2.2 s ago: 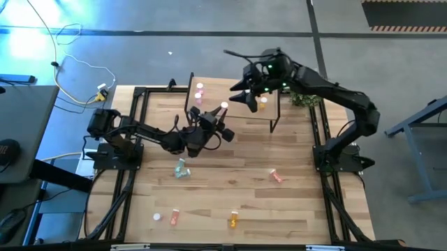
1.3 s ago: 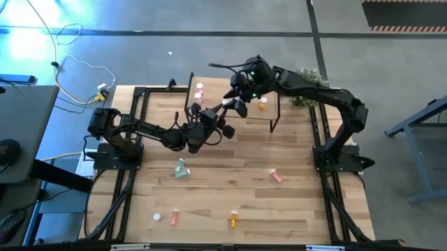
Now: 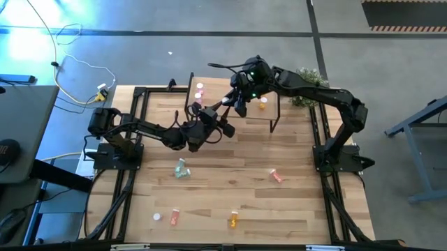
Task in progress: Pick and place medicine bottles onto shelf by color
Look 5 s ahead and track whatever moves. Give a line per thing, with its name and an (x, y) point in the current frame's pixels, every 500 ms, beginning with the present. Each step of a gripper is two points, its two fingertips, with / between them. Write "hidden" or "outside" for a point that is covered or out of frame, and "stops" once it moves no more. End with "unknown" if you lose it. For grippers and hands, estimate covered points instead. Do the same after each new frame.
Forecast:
salmon bottle with white cap: (225, 103) (229, 90) (226, 84) (223, 77) hidden hidden hidden hidden hidden hidden hidden
robot's left gripper: (223, 102)/(230, 106) (215, 98)/(224, 103) (210, 96)/(216, 103) (200, 90)/(206, 97) (195, 90)/(200, 97) stops
robot's right gripper: (223, 104)/(224, 100) (226, 91)/(227, 87) (223, 69)/(225, 65) (219, 73)/(222, 69) (220, 89)/(223, 85) (222, 87)/(226, 85) (222, 88)/(226, 86) (221, 88)/(226, 87) (218, 91)/(223, 89) stops

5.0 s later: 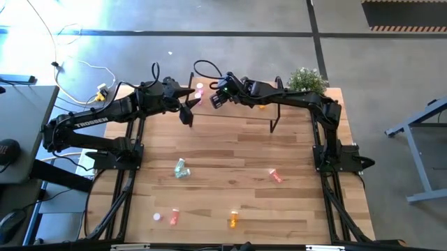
robot's left gripper: (195, 91)/(200, 99) (195, 91)/(200, 99) (195, 91)/(200, 99) (195, 91)/(200, 99) (195, 91)/(200, 99) (195, 91)/(200, 99) (195, 91)/(200, 99) (195, 91)/(200, 99) (195, 91)/(200, 99) (193, 101)/(197, 109) (192, 123)/(194, 131)
robot's right gripper: (218, 92)/(226, 88) (218, 90)/(225, 87) (222, 81)/(229, 77) (238, 85)/(245, 82) (245, 91)/(253, 89) (244, 92)/(252, 90) (245, 93)/(253, 90) (243, 94)/(251, 92) (242, 91)/(250, 88) (244, 103)/(251, 98) (252, 129)/(258, 122)

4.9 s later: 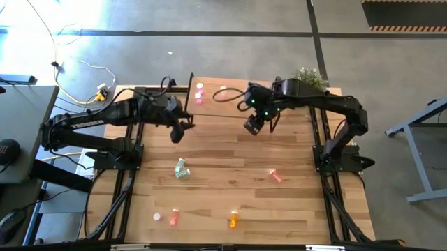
mint green bottle with white cap: (183, 174) (183, 174) (183, 174) (183, 174) hidden hidden hidden hidden (210, 174) (217, 164) (224, 149)
robot's left gripper: (192, 118)/(195, 126) (188, 139)/(189, 148) (181, 159)/(182, 168) (180, 169)/(181, 179) (181, 171)/(182, 180) (182, 171)/(183, 180) (182, 172)/(183, 180) (184, 176)/(184, 179) (202, 179)/(202, 183) (222, 165)/(222, 169) (229, 148)/(229, 153)
robot's right gripper: (251, 124)/(257, 118) (263, 147)/(267, 139) (269, 159)/(274, 152) (267, 159)/(272, 153) (265, 159)/(270, 153) (263, 159)/(269, 152) (263, 159)/(268, 152) (262, 159)/(267, 152) (245, 167)/(247, 160) (237, 162)/(237, 154) (230, 143)/(233, 134)

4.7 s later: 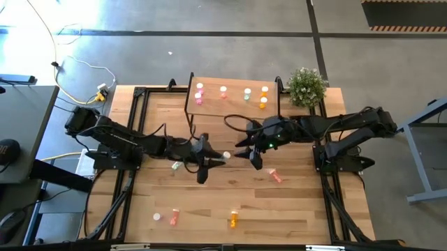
mint green bottle with white cap: (222, 158) (226, 143) (227, 139) (227, 137) (228, 136) (229, 133) (241, 116) (265, 89) (264, 97) (256, 111) (249, 112)
robot's left gripper: (226, 158)/(226, 162) (230, 144)/(230, 148) (231, 139)/(231, 143) (232, 137)/(232, 142) (232, 135)/(233, 140) (232, 132)/(233, 139) (229, 123)/(231, 133) (221, 111)/(224, 121) (216, 105)/(219, 115) stops
robot's right gripper: (234, 155)/(236, 146) (230, 142)/(232, 132) (228, 140)/(230, 131) (227, 137)/(228, 131) (227, 136)/(228, 131) (227, 134)/(229, 130) (233, 120)/(236, 117) (260, 85)/(265, 83) (260, 93)/(265, 91) (250, 110)/(254, 108) (245, 108)/(248, 105)

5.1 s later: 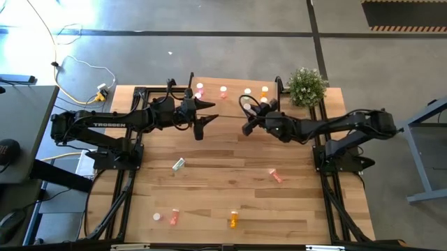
mint green bottle with white cap: (247, 111) (245, 107) (246, 107) (246, 107) (247, 106) (248, 104) stops
robot's right gripper: (243, 108)/(247, 105) (241, 105)/(244, 102) (242, 106)/(246, 103) (243, 105)/(248, 102) (242, 106)/(249, 101) (243, 103)/(251, 98) (240, 94)/(247, 88) (245, 107)/(249, 100) (241, 118)/(244, 111) (243, 117)/(247, 110) (244, 114)/(248, 107)

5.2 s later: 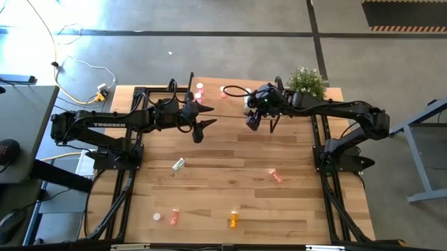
salmon bottle with white cap: (276, 176) (276, 176) (276, 176) (276, 176) (276, 176) (276, 176) (276, 176) hidden hidden hidden (250, 167)
robot's left gripper: (214, 109)/(217, 119) (214, 109)/(217, 119) (210, 111)/(213, 121) (210, 112)/(212, 121) (210, 113)/(212, 122) (210, 113)/(213, 122) (210, 113)/(213, 122) (210, 113)/(213, 122) (210, 113)/(213, 122) (210, 113)/(213, 122) (207, 122)/(209, 130)
robot's right gripper: (244, 113)/(248, 106) (243, 114)/(247, 108) (252, 133)/(255, 126) (267, 159)/(271, 152) (277, 175)/(281, 168) (277, 181)/(281, 175) (277, 179)/(281, 174) (276, 182)/(281, 177) (277, 180)/(280, 176) (274, 181)/(276, 178) (255, 175)/(256, 172)

